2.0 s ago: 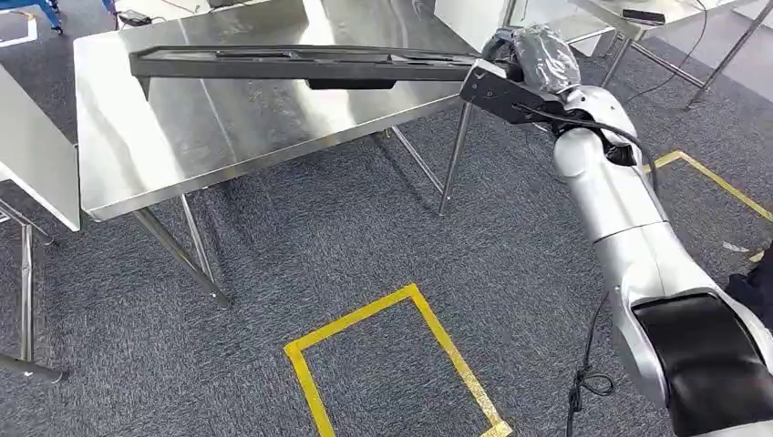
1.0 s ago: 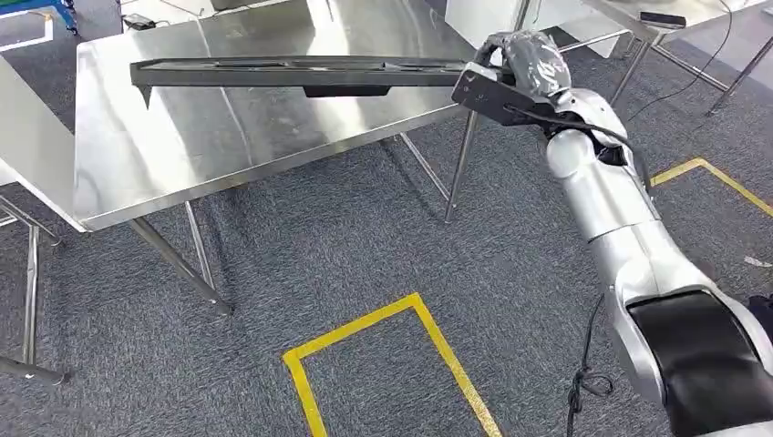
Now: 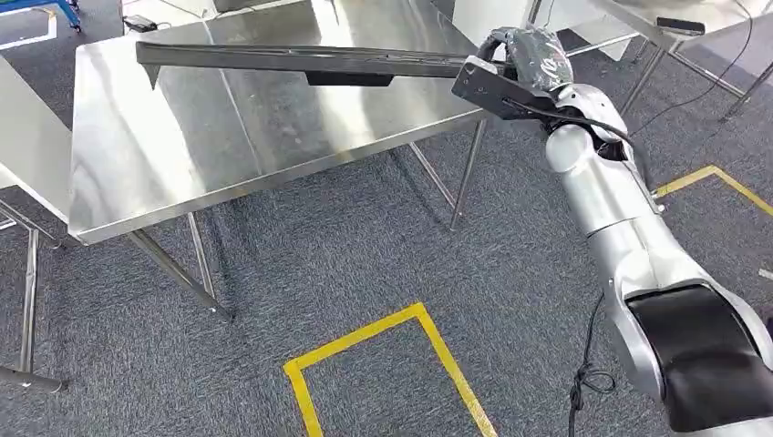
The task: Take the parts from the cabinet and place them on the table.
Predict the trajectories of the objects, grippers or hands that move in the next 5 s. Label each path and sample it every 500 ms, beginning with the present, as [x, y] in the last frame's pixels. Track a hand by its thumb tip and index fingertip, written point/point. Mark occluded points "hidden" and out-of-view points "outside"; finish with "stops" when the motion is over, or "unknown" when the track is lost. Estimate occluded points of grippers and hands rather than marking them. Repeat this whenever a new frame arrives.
long black plastic panel: [318, 63] [333, 57] [338, 56] [342, 51] [350, 51] [364, 50] [378, 46] [393, 54] [407, 70] [421, 87] [438, 125]
five-fingered robot hand: [482, 77]/[478, 58] [494, 75]/[491, 57] [499, 73]/[496, 55] [503, 68]/[501, 50] [508, 68]/[506, 50] [519, 74]/[518, 56] [529, 74]/[529, 56] [538, 80]/[539, 62] [546, 91]/[548, 72] [552, 104]/[555, 86] [549, 144]/[555, 122]

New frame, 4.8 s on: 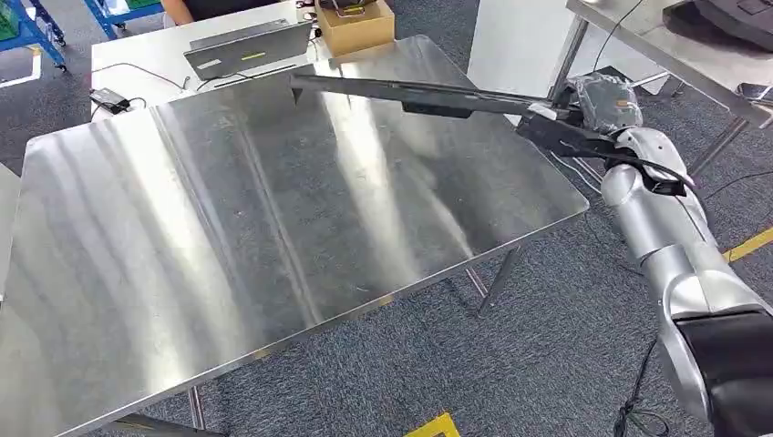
long black plastic panel: [428, 97] [453, 167] [436, 180] [404, 180] [388, 183] [408, 181] [409, 185] [409, 185] [403, 167] [397, 148] [393, 130]
five-fingered robot hand: [552, 118]/[557, 100] [543, 183]/[552, 156] [519, 210]/[533, 180] [482, 223]/[489, 179] [463, 232]/[479, 179] [438, 215]/[467, 144] [479, 282]/[540, 168] [496, 325]/[556, 208] [501, 336]/[550, 221] [505, 347]/[544, 234] [517, 357]/[551, 242]

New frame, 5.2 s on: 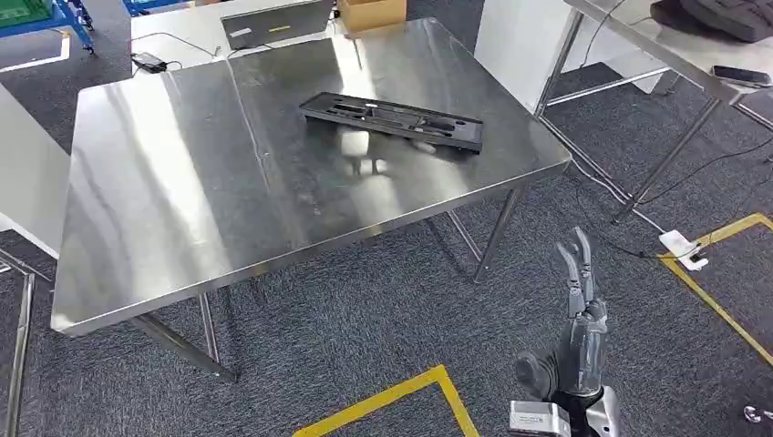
long black plastic panel: [393, 122] [399, 97] [391, 86] [385, 70] [342, 64] [285, 64] [209, 77] [131, 96] hidden hidden hidden
five-fingered robot hand: [523, 361]/[558, 244] [523, 360]/[558, 246] [527, 357]/[563, 243] [533, 358]/[567, 244] [545, 357]/[577, 245] [548, 353]/[576, 244] [553, 343]/[577, 238] [546, 334]/[569, 235] [541, 336]/[560, 244] [535, 342]/[551, 255] [530, 348]/[542, 267]
human hand on the right: outside outside outside outside outside outside outside [659, 132]/[678, 141] [600, 114]/[617, 122] [525, 92]/[542, 99] [451, 70]/[466, 75]

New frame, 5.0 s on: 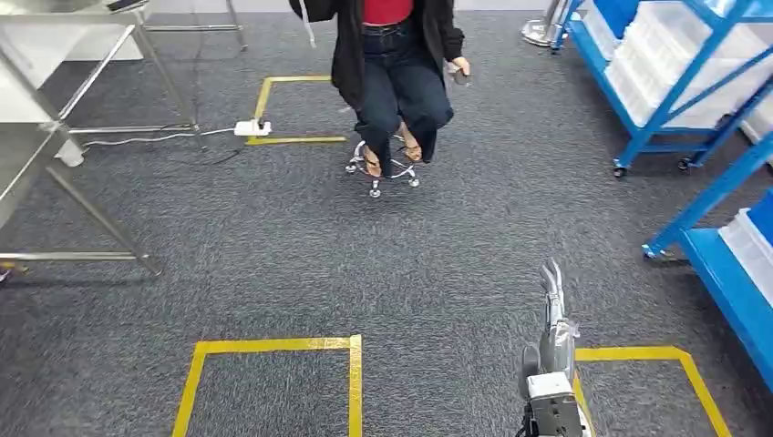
five-fingered robot hand: [530, 348]/[542, 267] [556, 361]/[571, 278] [562, 350]/[579, 268] [565, 346]/[583, 262] [564, 340]/[582, 256] [564, 337]/[581, 252] [561, 330]/[581, 247] [556, 325]/[579, 243] [553, 325]/[576, 243] [549, 326]/[572, 245] [543, 327]/[566, 246]
human hand on the left: outside outside [121, 4]/[116, 10] [26, 9]/[27, 19] outside outside outside outside outside outside outside
human hand on the right: [451, 70]/[466, 75] [378, 63]/[395, 66] [309, 68]/[325, 70] [248, 70]/[265, 72] [167, 89]/[187, 91] [115, 103]/[137, 103] outside outside outside outside outside

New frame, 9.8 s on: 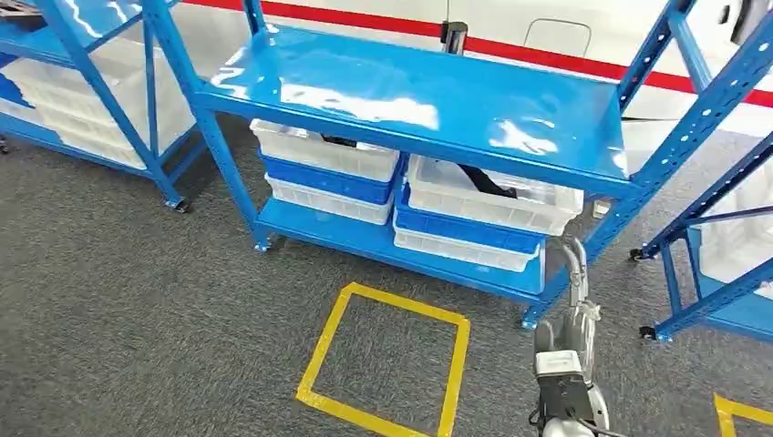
five-fingered robot hand: [543, 322]/[565, 246] [546, 328]/[569, 252] [554, 333]/[575, 257] [558, 338]/[579, 261] [563, 341]/[582, 264] [564, 342]/[583, 264] [563, 342]/[583, 263] [519, 355]/[540, 303] outside outside outside

